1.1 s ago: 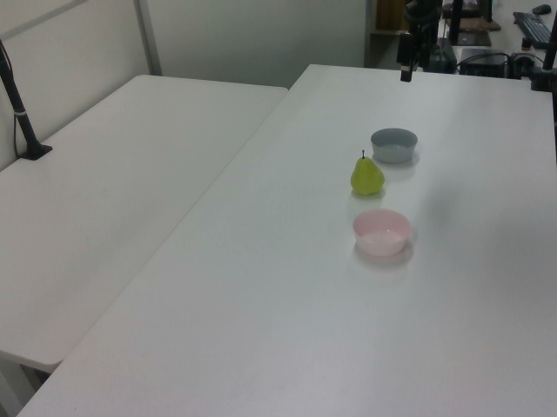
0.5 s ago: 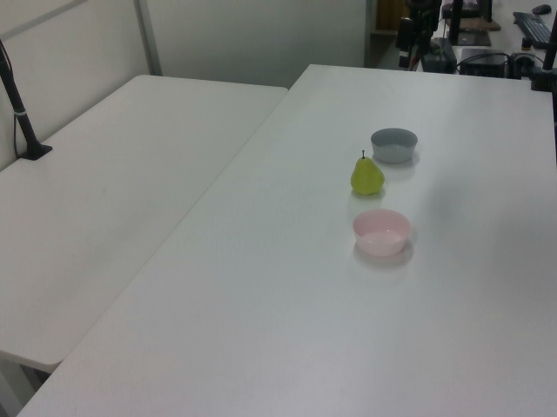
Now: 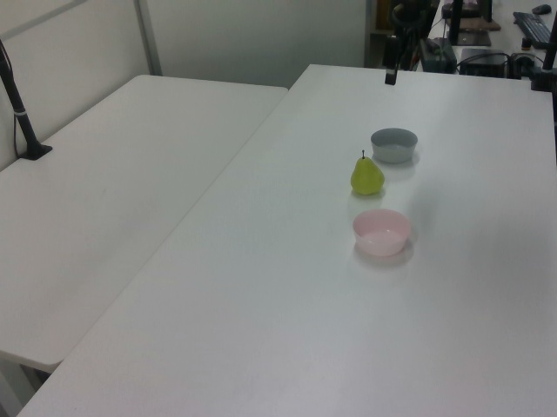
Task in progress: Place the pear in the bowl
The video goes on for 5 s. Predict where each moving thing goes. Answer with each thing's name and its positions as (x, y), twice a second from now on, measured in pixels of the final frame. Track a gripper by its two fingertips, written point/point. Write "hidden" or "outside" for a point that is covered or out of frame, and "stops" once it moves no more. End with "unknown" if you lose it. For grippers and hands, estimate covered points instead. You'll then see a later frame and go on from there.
green pear: (367, 176) (367, 176) (367, 176) (367, 176) (366, 176) (363, 155) (353, 105) (345, 134) (354, 177) (369, 212) (379, 224)
gripper: (405, 69)/(391, 83) (367, 101)/(355, 118) (358, 134)/(354, 154) (372, 161)/(374, 182) (368, 170)/(371, 190) (364, 155)/(367, 172) (357, 98)/(358, 113) (345, 134)/(347, 151) (355, 172)/(361, 192) (369, 203)/(376, 226) (377, 214)/(385, 236)

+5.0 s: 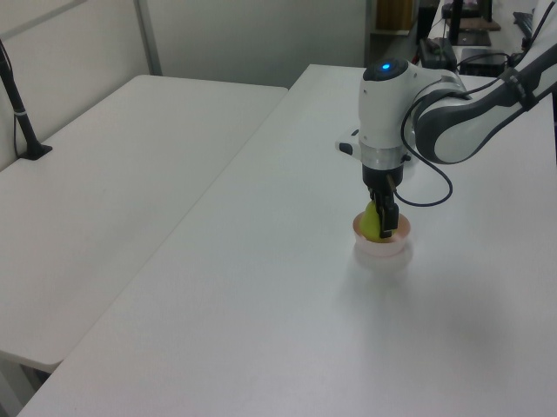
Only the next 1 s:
gripper: (377, 213)/(385, 236) (375, 207)/(385, 235) (369, 162)/(371, 189)

